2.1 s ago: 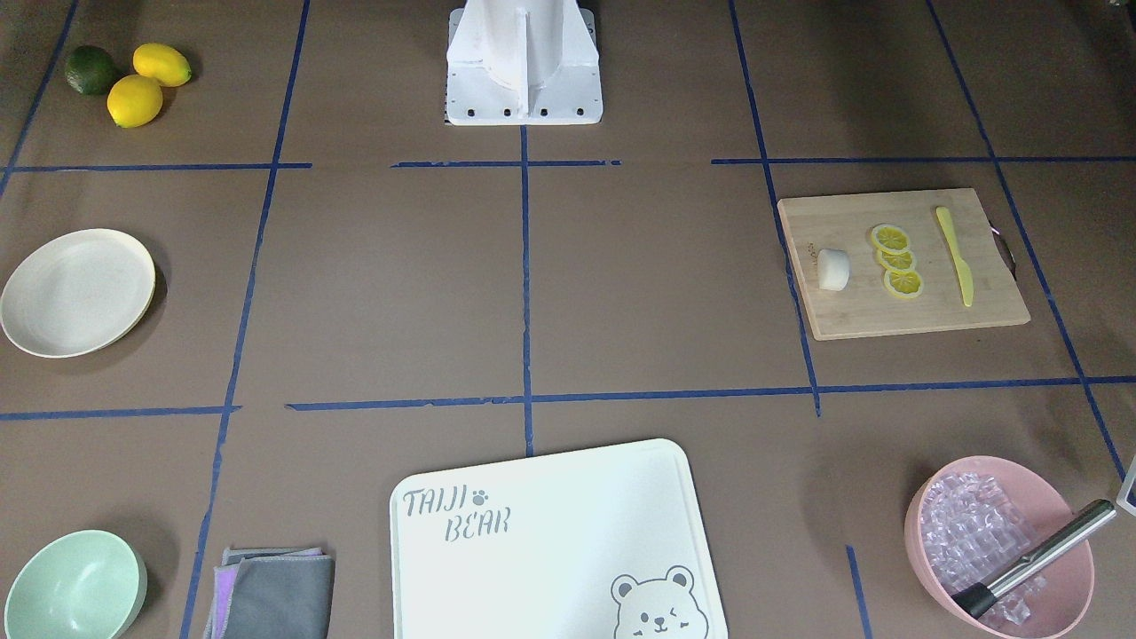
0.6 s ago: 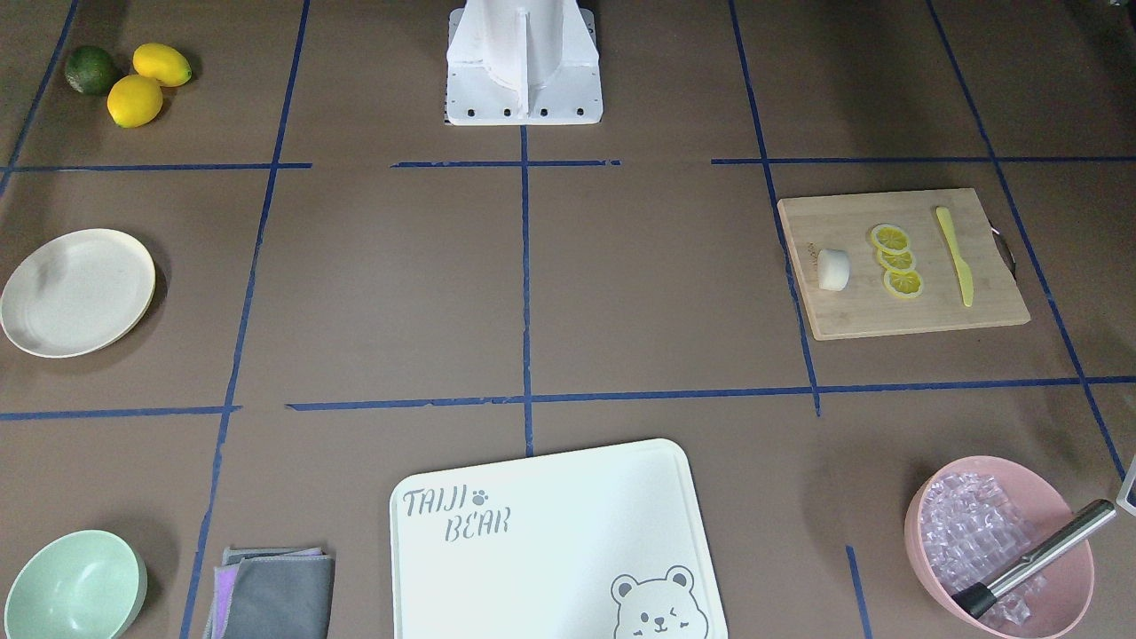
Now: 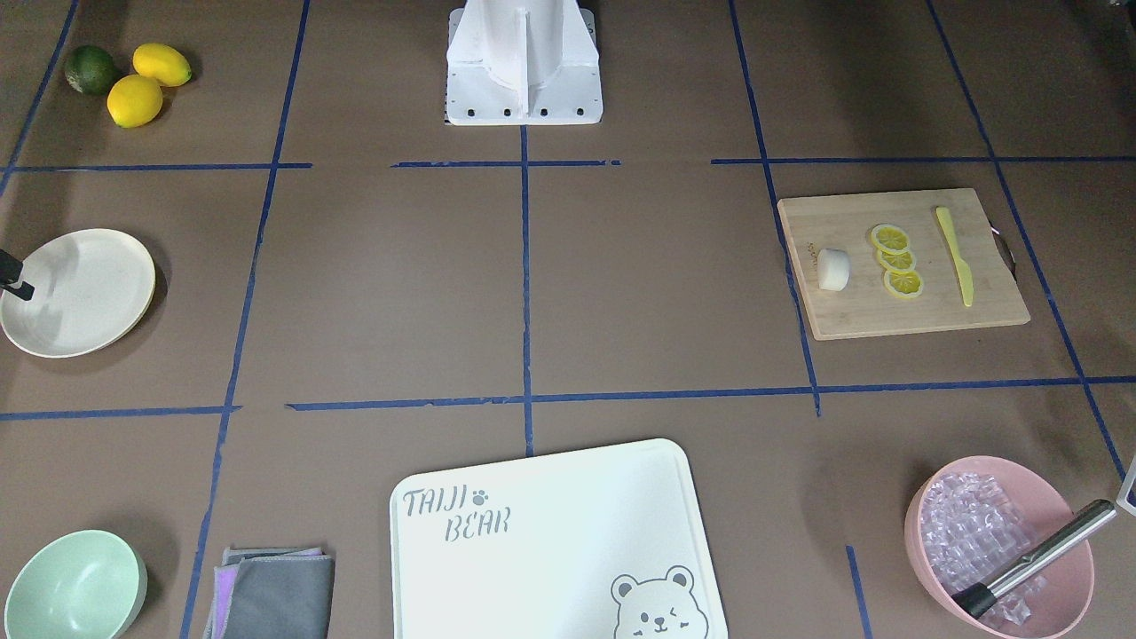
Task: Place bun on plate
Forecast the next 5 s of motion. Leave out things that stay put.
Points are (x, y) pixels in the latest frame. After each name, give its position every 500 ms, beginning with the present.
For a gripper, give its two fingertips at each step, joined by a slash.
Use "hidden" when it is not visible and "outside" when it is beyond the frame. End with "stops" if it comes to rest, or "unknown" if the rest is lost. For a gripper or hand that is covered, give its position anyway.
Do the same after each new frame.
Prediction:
round white plate: (78, 293) (120, 298) (162, 303) (292, 309) (445, 310) (493, 298) (541, 287) stops
robot's right gripper: (26, 294)/outside (20, 299)/(2, 302) (51, 310)/(48, 311) (203, 326)/(201, 327) (419, 311)/(417, 311) (480, 286)/(477, 286) (480, 282)/(449, 287) (364, 314)/(293, 323) (78, 335)/outside outside outside

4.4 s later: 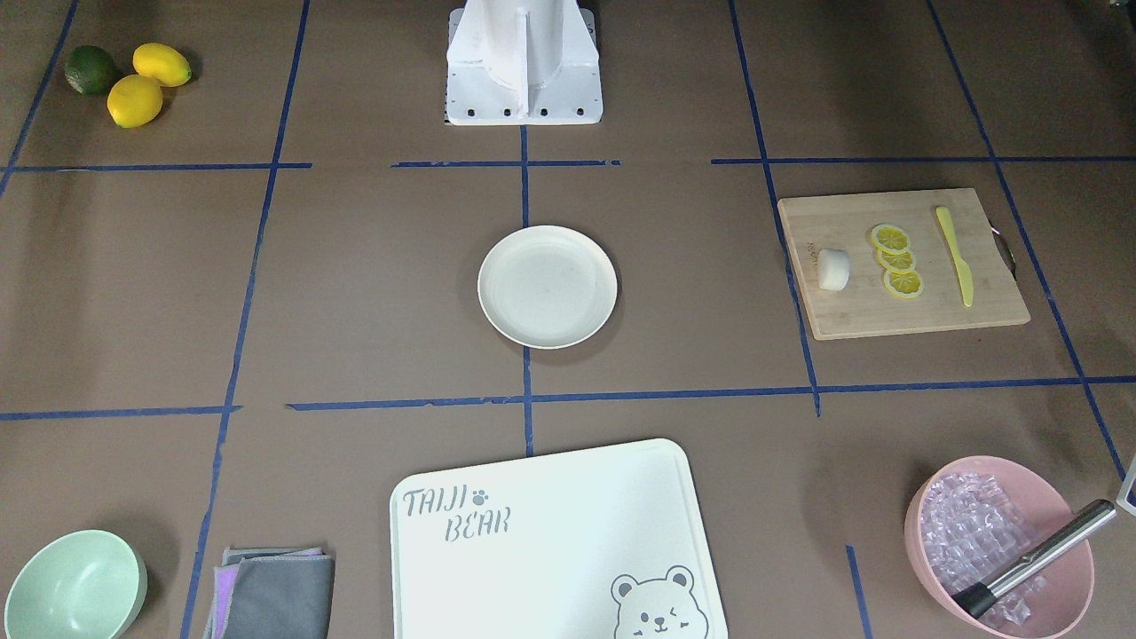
small white bun: (832, 268) (832, 268) (832, 268) (832, 268) (832, 268) (832, 268) (832, 268) (832, 268) (805, 271) (769, 275) (705, 275)
robot's left gripper: outside outside outside outside (1111, 275)/(1048, 266) (1007, 284)/(947, 276) (898, 272)/(840, 261) (857, 266)/(805, 258) (839, 266)/(815, 262) (806, 269)/(791, 267) (659, 258)/(642, 258)

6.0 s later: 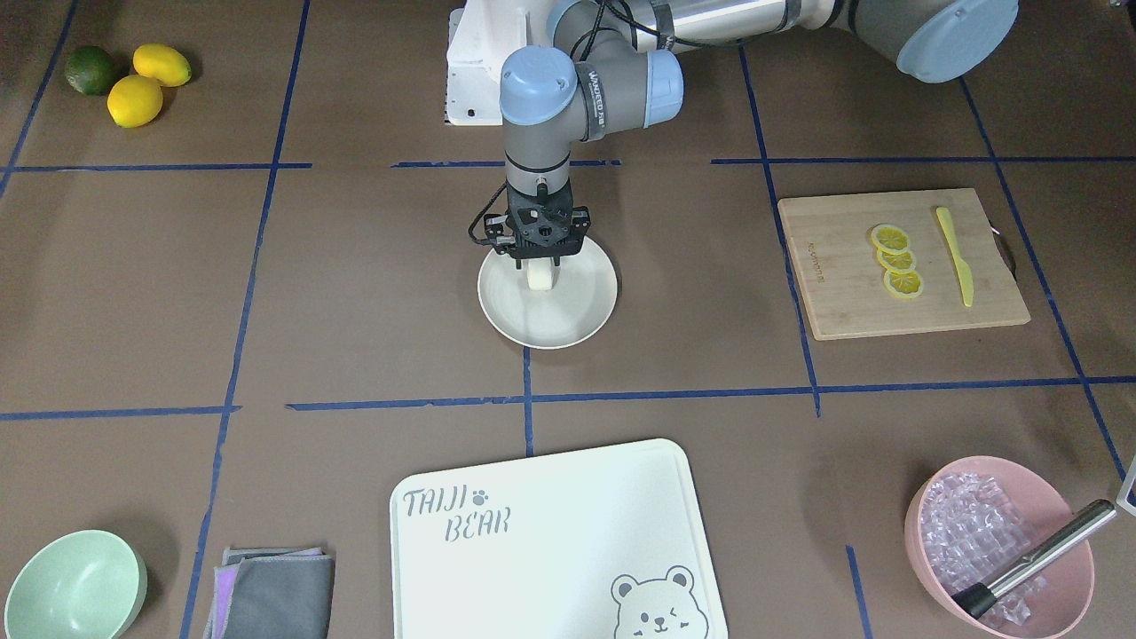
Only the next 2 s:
robot's left gripper: (552, 263)/(519, 266) (571, 261)/(510, 264) (703, 256)/(638, 249) (990, 262)/(914, 246) outside/(1124, 220)

